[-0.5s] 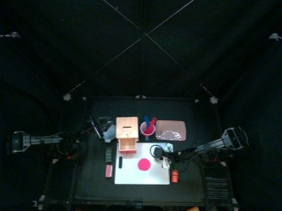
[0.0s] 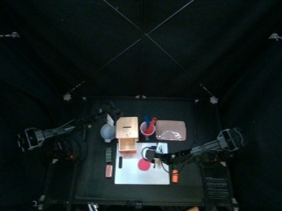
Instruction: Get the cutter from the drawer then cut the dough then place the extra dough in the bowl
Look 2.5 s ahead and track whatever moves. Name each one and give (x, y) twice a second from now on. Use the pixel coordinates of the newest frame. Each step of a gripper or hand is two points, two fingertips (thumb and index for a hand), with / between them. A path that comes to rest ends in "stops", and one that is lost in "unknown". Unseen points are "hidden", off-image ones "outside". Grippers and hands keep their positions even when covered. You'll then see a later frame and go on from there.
wooden drawer with red front: (128, 145) (128, 145) (128, 145) (128, 145) (127, 141) (128, 136)
left gripper: (111, 126)/(113, 125) (123, 117)/(126, 116) (122, 120)/(126, 118) (123, 122)/(126, 121) (124, 122)/(127, 121) (125, 122)/(129, 121)
right gripper: (158, 145)/(161, 145) (140, 153)/(144, 153) (136, 151)/(139, 152) (134, 146)/(138, 147) (134, 142)/(137, 142) (134, 138)/(138, 139)
hand on the left: outside (92, 208)/(98, 196) (94, 208)/(100, 198) (97, 209)/(103, 200) (99, 209)/(106, 201) (100, 209)/(107, 202)

